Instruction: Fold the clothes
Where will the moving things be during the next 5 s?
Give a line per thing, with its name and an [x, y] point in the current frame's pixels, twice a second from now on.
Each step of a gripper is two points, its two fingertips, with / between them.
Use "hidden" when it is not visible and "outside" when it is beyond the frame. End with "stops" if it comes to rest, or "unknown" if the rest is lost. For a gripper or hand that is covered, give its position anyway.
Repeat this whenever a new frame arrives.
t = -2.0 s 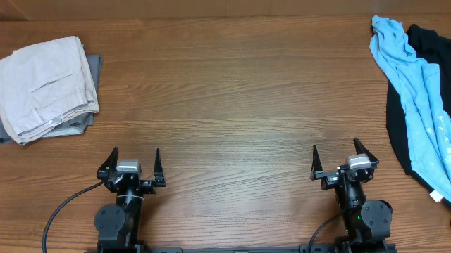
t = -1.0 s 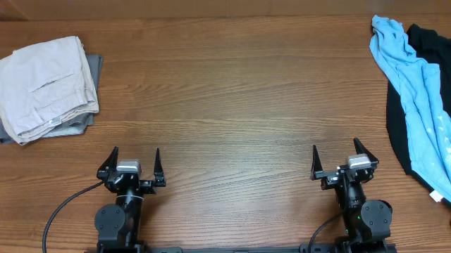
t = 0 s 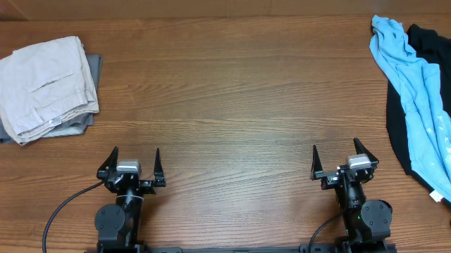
robot's right gripper: [314, 147]/[353, 140] [314, 147]/[353, 140] [315, 147]/[355, 140] [317, 145]/[356, 140] [353, 130]/[403, 126] [372, 79]/[428, 84] [374, 88]/[414, 98] [400, 108]/[416, 118] [406, 107]/[422, 116] [406, 113]/[421, 122] [406, 118]/[417, 125]

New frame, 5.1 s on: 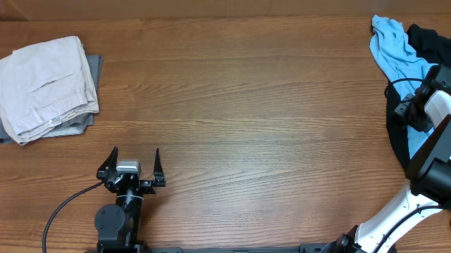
light blue t-shirt: [421, 104] [421, 104] [421, 104] [408, 102] [379, 97] [335, 94] [305, 93] stops
robot's left gripper: [118, 149]/[156, 149] [118, 149]/[156, 149] [118, 149]/[156, 149] [118, 149]/[156, 149] [118, 149]/[156, 149] [118, 149]/[156, 149] [118, 149]/[156, 149] [118, 149]/[156, 149] [125, 144]/[164, 149] [145, 136]/[180, 151] [164, 98]/[193, 108]
robot's right gripper: [407, 119]/[415, 124] [420, 114]/[420, 114] [413, 113]/[413, 113] [367, 90]/[367, 90] [274, 82]/[275, 82] [202, 94]/[202, 94] [187, 93]/[188, 93] [215, 96]/[215, 96] [263, 96]/[264, 96] [264, 94]/[264, 94] [264, 92]/[265, 92]

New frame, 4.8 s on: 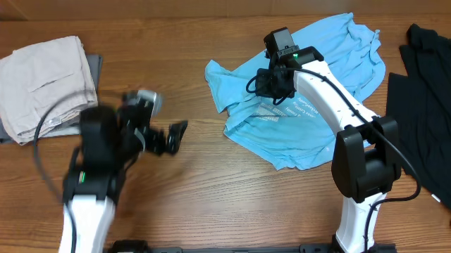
light blue t-shirt: [304, 94] [304, 94] [304, 94] [304, 94] [304, 94] [304, 94] [304, 94] [304, 94] [304, 94] [290, 94] [280, 95]
robot's left gripper: [153, 108]/[186, 120] [184, 103]/[209, 114] [206, 95]/[230, 112] [197, 101]/[217, 113] [202, 101]/[220, 113] [210, 102]/[226, 114] [209, 102]/[224, 113] [217, 106]/[218, 107] [197, 84]/[197, 84] [149, 62]/[150, 63] [118, 58]/[142, 59]
robot's right gripper: [264, 92]/[264, 92] [263, 92]/[265, 92] [262, 92]/[266, 92] [262, 91]/[266, 92] [261, 91]/[267, 92] [262, 91]/[270, 91] [262, 90]/[271, 91] [262, 90]/[271, 91] [264, 94]/[273, 95] [287, 101]/[295, 103] [285, 99]/[296, 101]

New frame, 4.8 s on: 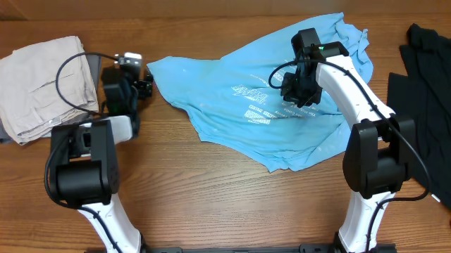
light blue t-shirt: [280, 95] [280, 95] [280, 95] [280, 95] [280, 95] [280, 95] [280, 95] [276, 96] [265, 99] [253, 103] [253, 103]
robot's left gripper: [115, 68]/[144, 71] [175, 59]/[175, 59] [202, 100]/[202, 100] [208, 111]/[208, 111] [200, 120]/[200, 120] [204, 117]/[204, 117] [212, 136]/[212, 136] [201, 145]/[201, 145] [174, 157]/[175, 157] [165, 131]/[168, 130] [165, 95]/[165, 95]
robot's right gripper: [286, 100]/[295, 102] [298, 96]/[310, 100] [347, 89]/[372, 104] [362, 90]/[390, 109] stops

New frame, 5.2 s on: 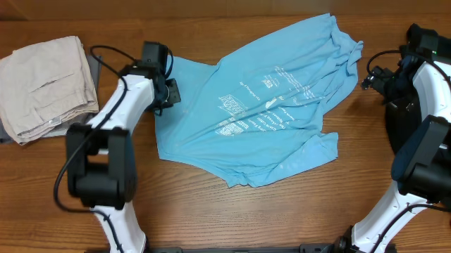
light blue t-shirt: [253, 103] [252, 103] [242, 89] [238, 88] stops
robot's left gripper: [167, 103]/[167, 103] [162, 97]/[162, 97] [144, 67]/[144, 66] [141, 61]/[149, 59] [213, 83]/[224, 85] [264, 132]/[273, 141] [267, 129]/[275, 137] [277, 135]/[285, 144] [276, 131]/[285, 141] [274, 134]/[281, 144] [272, 136]/[280, 146]

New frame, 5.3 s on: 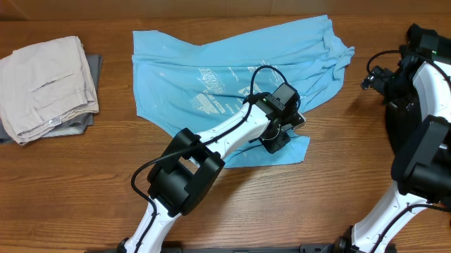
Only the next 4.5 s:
light blue t-shirt: [238, 88] [238, 88] [238, 88] [238, 88] [238, 88] [238, 91] [237, 95] [237, 100] [237, 103] [237, 106]
robot's left gripper: [272, 138]/[278, 146] [274, 139]/[278, 144] [273, 140]/[279, 146] [275, 143]/[276, 144] [273, 149]/[273, 149] [277, 167]/[277, 167] [276, 186]/[276, 186] [273, 204]/[273, 204] [273, 212]/[276, 215] [271, 218]/[277, 224]

